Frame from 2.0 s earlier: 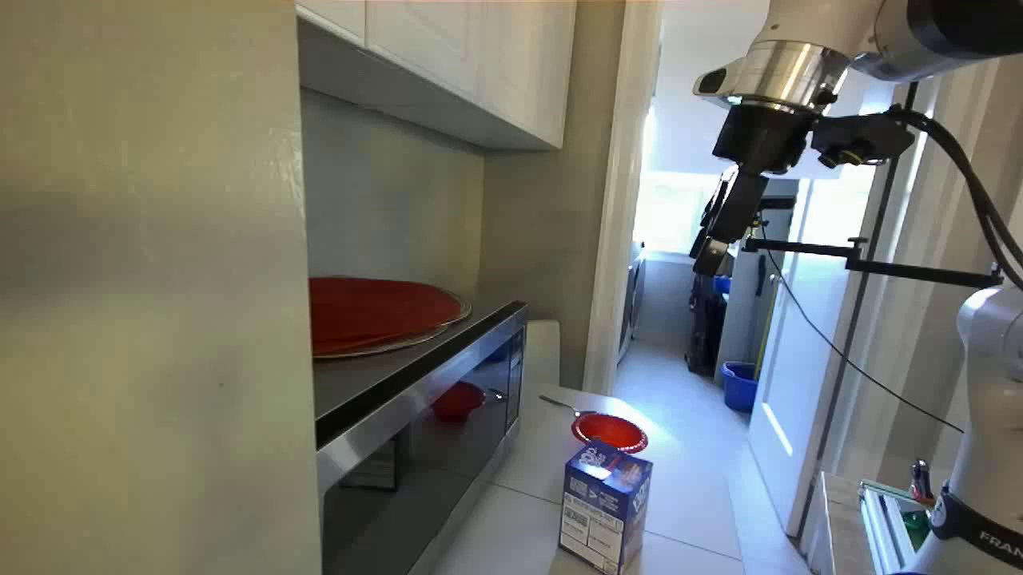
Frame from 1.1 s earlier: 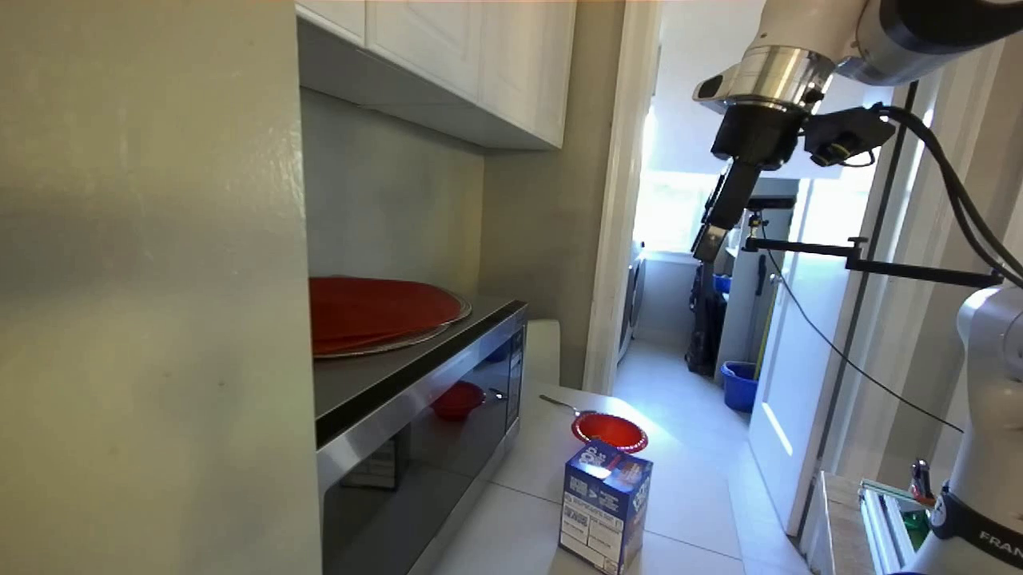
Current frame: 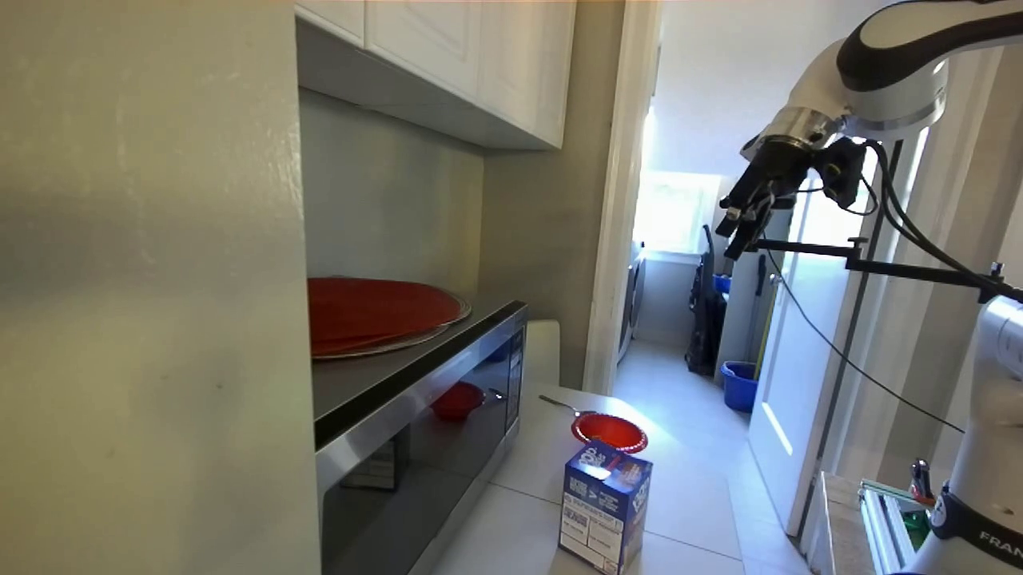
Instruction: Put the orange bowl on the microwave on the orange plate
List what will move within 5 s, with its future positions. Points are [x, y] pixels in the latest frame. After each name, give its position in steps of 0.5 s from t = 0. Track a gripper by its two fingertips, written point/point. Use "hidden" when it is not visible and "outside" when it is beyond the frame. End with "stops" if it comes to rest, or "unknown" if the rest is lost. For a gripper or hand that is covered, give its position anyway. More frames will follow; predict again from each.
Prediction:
gripper: [730, 258]/[722, 238] [730, 258]/[721, 238] [706, 275]/[690, 257] [649, 319]/[628, 302] [637, 341]/[614, 327] [643, 348]/[622, 329] [638, 367]/[621, 352] [631, 405]/[613, 395] [633, 401]/[615, 392] [648, 409]/[634, 395] [640, 410]/[630, 392]

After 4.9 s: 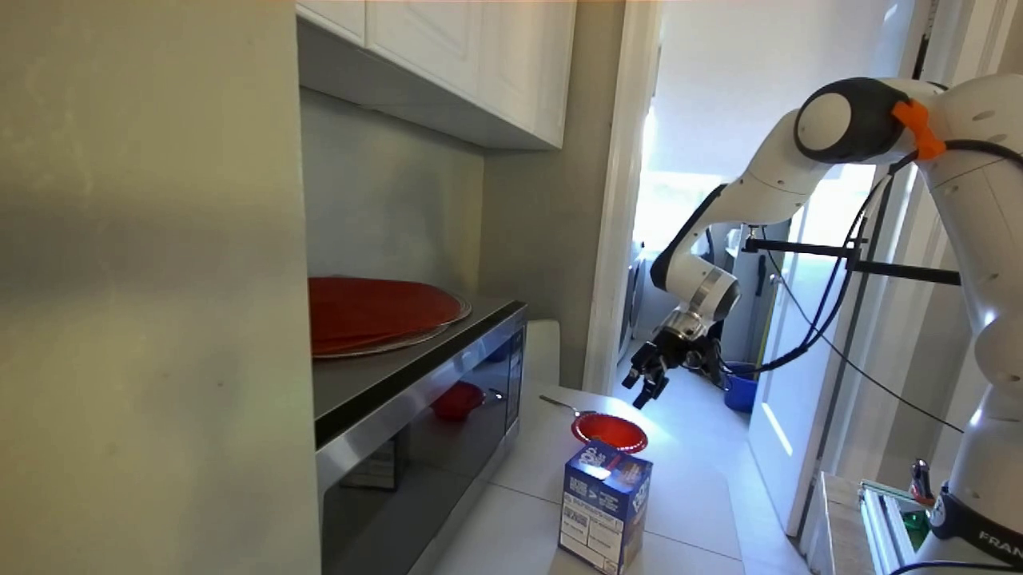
orange bowl: [609, 438] [609, 438] [609, 438] [609, 438] [609, 438] [602, 434] [596, 426] [596, 391] [620, 343] [599, 285] [532, 261]
gripper: [640, 409]/[630, 390] [643, 420]/[632, 400] [634, 421]/[624, 399] [623, 431]/[615, 410] [618, 432]/[614, 424] [617, 429]/[616, 428] [611, 420]/[610, 419] [608, 385]/[608, 384] [633, 336]/[633, 335] [614, 278]/[613, 277] [552, 250]/[552, 248]

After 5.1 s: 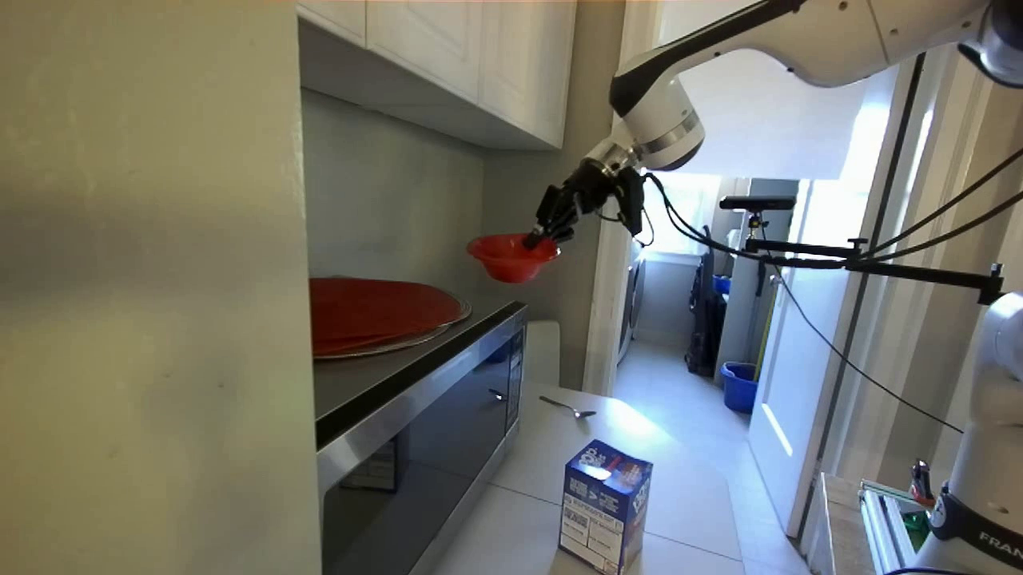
orange bowl: [513, 256] [434, 277] [385, 286] [373, 285] [377, 285] [383, 285] [392, 285] stops
gripper: [531, 251]/[530, 249] [456, 274]/[455, 272] [407, 286]/[406, 284] [392, 285]/[391, 283] [399, 301]/[388, 292] [421, 298]/[396, 277] [443, 295]/[414, 279] [460, 277]/[433, 272] [483, 255]/[458, 259] [543, 249]/[514, 260] [621, 212]/[586, 218]

